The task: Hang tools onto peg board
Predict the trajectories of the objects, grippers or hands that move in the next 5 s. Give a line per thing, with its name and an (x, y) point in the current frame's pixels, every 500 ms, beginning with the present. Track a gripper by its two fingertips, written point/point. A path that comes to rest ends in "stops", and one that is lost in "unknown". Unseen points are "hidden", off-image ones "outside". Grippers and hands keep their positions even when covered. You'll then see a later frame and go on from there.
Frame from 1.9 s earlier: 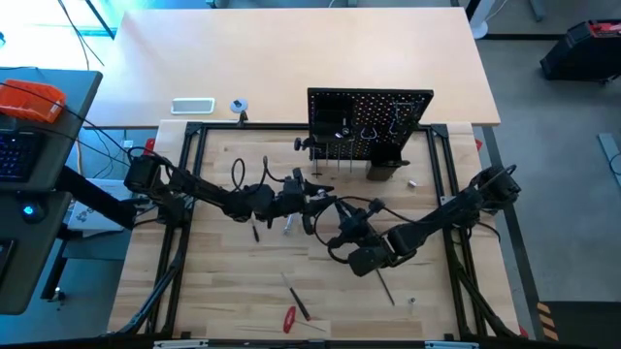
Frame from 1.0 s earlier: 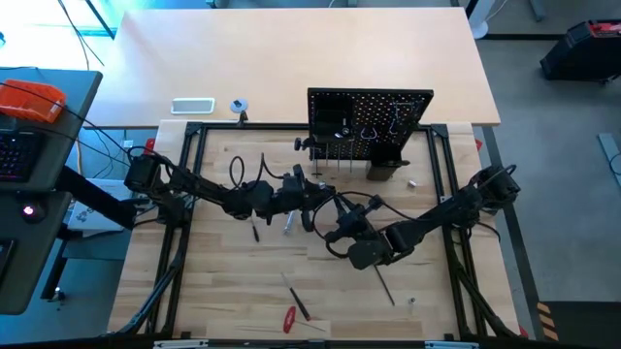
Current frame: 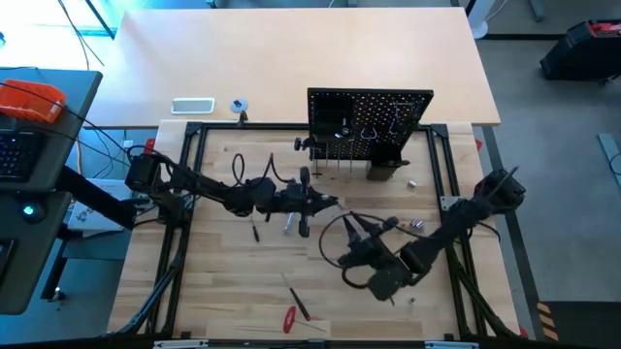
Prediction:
small silver wrench: (339, 205) (331, 200) (323, 187) (319, 185) (316, 185) (312, 184) (313, 180) (313, 177) stops
robot's left gripper: (338, 201)/(338, 201) (334, 195)/(334, 196) (324, 184)/(324, 184) (321, 181)/(321, 181) (317, 187)/(317, 187) (311, 181)/(311, 182) (313, 174)/(313, 174) (314, 172)/(314, 172) (315, 174)/(315, 174) stops
robot's right gripper: (345, 217)/(350, 212) (353, 237)/(358, 231) (354, 240)/(359, 234) (354, 240)/(359, 234) (353, 237)/(358, 232) (353, 237)/(358, 232) (353, 236)/(358, 231) (351, 233)/(357, 227) stops

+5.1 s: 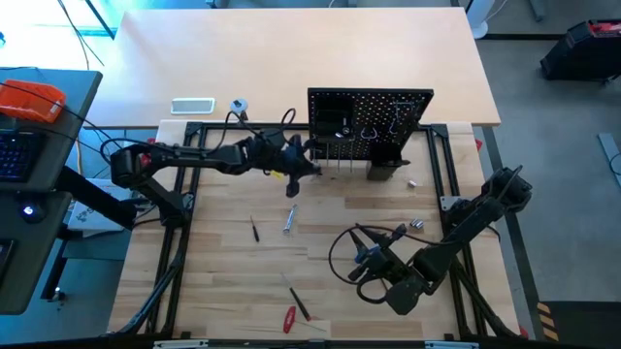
silver combination wrench: (289, 220) (289, 220) (289, 220) (289, 220) (289, 220) (289, 220) (295, 227) (305, 237) (314, 248) stops
robot's left gripper: (321, 170)/(321, 170) (317, 164)/(317, 164) (316, 158)/(317, 161) (312, 157)/(314, 165) (290, 162)/(290, 171) (273, 201)/(273, 210) (283, 218)/(285, 226) (303, 227)/(303, 233) (307, 250)/(306, 252) stops
robot's right gripper: (350, 230)/(356, 225) (350, 230)/(356, 224) (350, 230)/(356, 224) (351, 232)/(356, 226) (352, 240)/(357, 234) (346, 248)/(350, 242) (338, 245)/(341, 240) (335, 243)/(339, 238) (338, 246)/(341, 240) (335, 248)/(336, 246) (331, 248)/(332, 246)

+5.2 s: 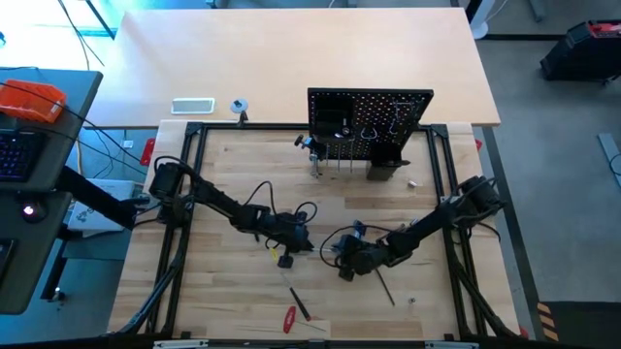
silver combination wrench: (316, 250) (316, 250) (316, 250) (317, 249) (318, 246) (319, 230) (316, 199) (313, 176) stops
robot's left gripper: (307, 250)/(307, 251) (311, 242)/(309, 249) (308, 243)/(304, 254) (308, 246)/(307, 250) (309, 246)/(307, 250) (312, 237)/(310, 242) (312, 193)/(313, 199) (306, 174)/(308, 178) stops
robot's right gripper: (332, 250)/(332, 248) (332, 252)/(333, 250) (332, 251)/(333, 249) (332, 250)/(333, 248) (332, 251)/(333, 248) (342, 242)/(344, 235) (351, 237)/(355, 230) (353, 239)/(356, 232) stops

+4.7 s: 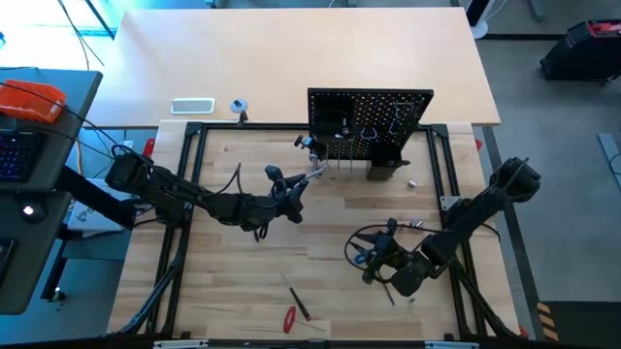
silver combination wrench: (315, 174) (313, 171) (313, 168) (316, 166) (318, 165) (321, 165) (323, 165) stops
blue T-handle hex key: (376, 274) (376, 274) (376, 274) (376, 274) (376, 274) (376, 274) (376, 274) (376, 274) (374, 273) (369, 271) (362, 270)
robot's left gripper: (306, 176)/(308, 180) (305, 173)/(307, 177) (305, 168)/(307, 173) (307, 167)/(309, 172) (305, 162)/(308, 168) (302, 162)/(305, 171) (298, 169)/(301, 179) (302, 201)/(303, 213) (304, 224)/(304, 236) (307, 231)/(307, 243) (304, 237)/(303, 249)
robot's right gripper: (350, 242)/(353, 235) (350, 242)/(353, 235) (350, 242)/(353, 235) (350, 242)/(353, 235) (350, 242)/(353, 236) (350, 242)/(353, 236) (349, 245)/(353, 238) (365, 267)/(367, 260) (368, 263)/(370, 257) (359, 260)/(361, 255) (350, 259)/(351, 259)

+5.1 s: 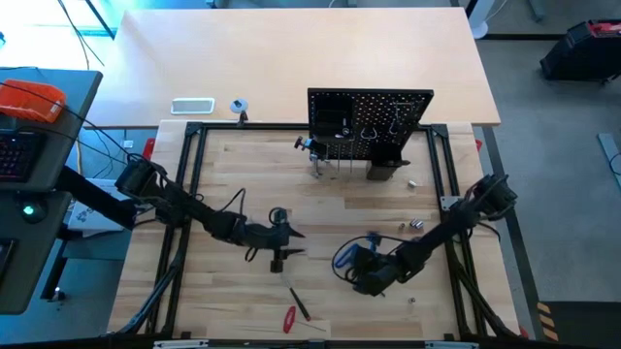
blue T-handle hex key: (360, 270) (361, 271) (361, 271) (360, 269) (354, 271) (349, 268) stops
robot's left gripper: (305, 238)/(304, 250) (311, 244)/(310, 256) (317, 253)/(315, 264) (324, 251)/(322, 263) (325, 251)/(323, 263) (325, 251)/(323, 263) (325, 259)/(321, 271) (335, 257)/(331, 271) (342, 264)/(337, 277) (345, 258)/(339, 270) (341, 261)/(333, 272)
robot's right gripper: (347, 259)/(347, 259) (346, 259)/(346, 258) (356, 277)/(360, 268) (362, 283)/(366, 276) (361, 275)/(361, 274) (356, 271)/(356, 271) (351, 269)/(351, 269) (351, 269)/(351, 269) (353, 278)/(357, 270) (352, 278)/(356, 272) (353, 275)/(353, 275)

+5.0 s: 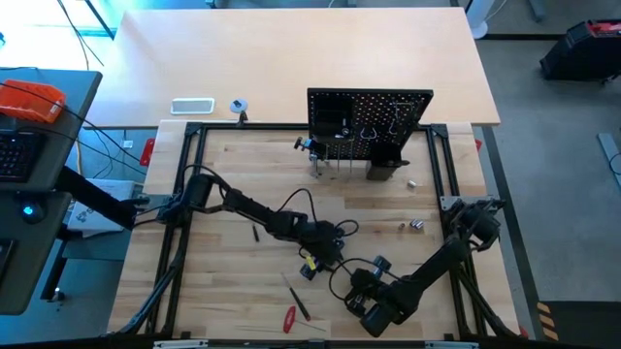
robot's left gripper: (341, 261)/(333, 272) (347, 255)/(340, 266) (342, 260)/(337, 268) (341, 260)/(335, 268) (338, 258)/(332, 266) (336, 260)/(332, 265) (337, 259)/(337, 260) (338, 258)/(338, 258) (337, 254)/(337, 254) (332, 255)/(332, 255) (335, 262)/(335, 262)
robot's right gripper: (353, 275)/(353, 275) (348, 273)/(348, 273) (348, 269)/(348, 269) (345, 276)/(351, 269) (346, 273)/(347, 273) (344, 267)/(344, 267) (344, 263)/(344, 263) (364, 273)/(364, 272) (366, 283)/(375, 272) (347, 278)/(355, 267) (340, 277)/(348, 266)

